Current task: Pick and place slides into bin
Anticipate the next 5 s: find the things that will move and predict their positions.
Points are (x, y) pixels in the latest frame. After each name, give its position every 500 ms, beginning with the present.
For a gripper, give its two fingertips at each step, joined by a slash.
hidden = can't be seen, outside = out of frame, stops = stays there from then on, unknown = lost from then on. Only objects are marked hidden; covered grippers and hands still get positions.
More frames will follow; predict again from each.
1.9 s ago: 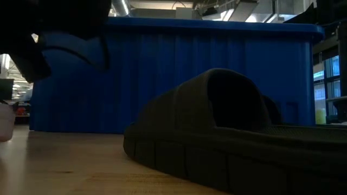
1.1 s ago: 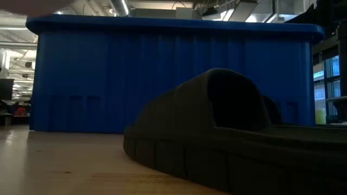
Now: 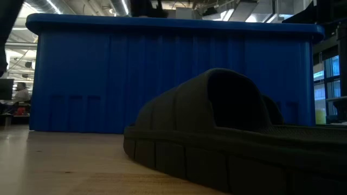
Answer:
left gripper: (142, 34)/(152, 34) (169, 61)/(179, 61) (174, 70)/(184, 70) (179, 79)/(189, 79) (177, 80)/(187, 80) (174, 81)/(185, 81) (170, 81)/(188, 81) (168, 81)/(190, 81) (168, 81)/(190, 81) (172, 68)/(195, 68) (160, 31)/(177, 30)

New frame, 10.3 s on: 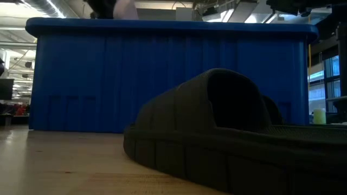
left gripper: (111, 21)/(120, 19) (118, 40)/(128, 39) (126, 59)/(135, 59) (130, 76)/(140, 76) (130, 83)/(140, 83) (130, 84)/(140, 84) (130, 84)/(140, 84) (128, 84)/(144, 84) (126, 83)/(146, 83) (128, 74)/(148, 74) (130, 64)/(150, 64)

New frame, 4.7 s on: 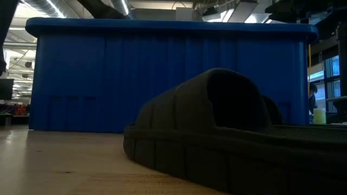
left gripper: (129, 68)/(150, 68) (131, 61)/(151, 61) (133, 60)/(152, 60) (135, 68)/(152, 68) (136, 74)/(152, 74) (136, 75)/(152, 75) (136, 76)/(152, 76) (136, 76)/(152, 76) (136, 66)/(154, 66) (141, 42)/(159, 41) (159, 26)/(180, 24)

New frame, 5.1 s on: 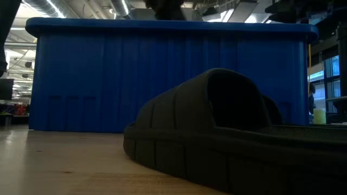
black slide: (277, 120) (277, 120) (277, 120) (277, 120) (277, 120) (277, 120) (277, 120) (277, 118) (285, 82) (290, 34) hidden
left gripper: (164, 23)/(184, 22) (157, 20)/(170, 15) (150, 18)/(156, 9) (143, 17)/(145, 5) (138, 17)/(138, 4) (138, 17)/(138, 4) (137, 16)/(137, 3) (137, 16)/(137, 3) (137, 16)/(136, 3) stops
right gripper: outside outside outside outside (241, 11)/(268, 0) (234, 68)/(263, 73) (237, 97)/(262, 104) (247, 97)/(257, 100) (255, 61)/(264, 64) (260, 11)/(269, 13) outside

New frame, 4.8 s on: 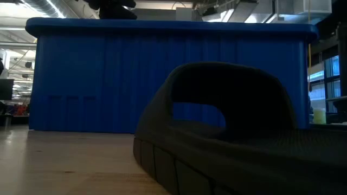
left gripper: (137, 17)/(136, 5) (135, 18)/(136, 7) (134, 20)/(136, 10) (132, 21)/(136, 12) (132, 22)/(136, 13) (131, 22)/(136, 14) stops
right gripper: outside outside outside (246, 55)/(256, 55) (244, 60)/(257, 61) (242, 65)/(257, 66) (239, 64)/(257, 66) (232, 56)/(255, 58) outside outside (194, 15)/(220, 0)

